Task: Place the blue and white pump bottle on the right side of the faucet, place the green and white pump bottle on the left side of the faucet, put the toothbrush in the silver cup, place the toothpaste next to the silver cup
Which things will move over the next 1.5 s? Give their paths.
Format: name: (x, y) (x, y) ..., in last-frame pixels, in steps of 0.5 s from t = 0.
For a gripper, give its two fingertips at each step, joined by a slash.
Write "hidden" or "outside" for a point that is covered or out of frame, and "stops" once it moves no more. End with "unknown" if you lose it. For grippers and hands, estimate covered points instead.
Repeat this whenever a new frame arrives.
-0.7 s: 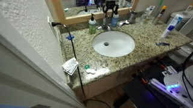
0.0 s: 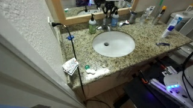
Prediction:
gripper: (110, 18)/(107, 18) (110, 22)/(107, 22) (111, 25)/(108, 25) (118, 17)/(112, 19)

